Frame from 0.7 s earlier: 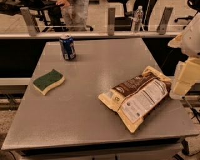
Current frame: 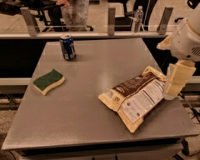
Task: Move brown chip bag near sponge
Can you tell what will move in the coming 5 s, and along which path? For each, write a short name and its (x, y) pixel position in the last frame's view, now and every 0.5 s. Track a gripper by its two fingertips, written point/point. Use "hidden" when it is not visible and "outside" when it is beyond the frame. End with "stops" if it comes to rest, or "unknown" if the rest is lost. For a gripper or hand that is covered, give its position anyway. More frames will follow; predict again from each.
brown chip bag: (140, 96) (140, 96) (140, 96) (140, 96) (140, 96) (140, 95) (137, 88) (130, 80) (116, 73) (106, 69) (97, 69)
robot gripper: (157, 47)/(167, 98) (145, 54)/(163, 103) (137, 61)/(163, 107) (136, 67)/(166, 111) (136, 75)/(162, 111) (138, 80)/(152, 102) (135, 79)/(142, 90) (128, 73)/(131, 79) (114, 65)/(117, 72) (104, 61)/(106, 69) (94, 60)/(96, 67)

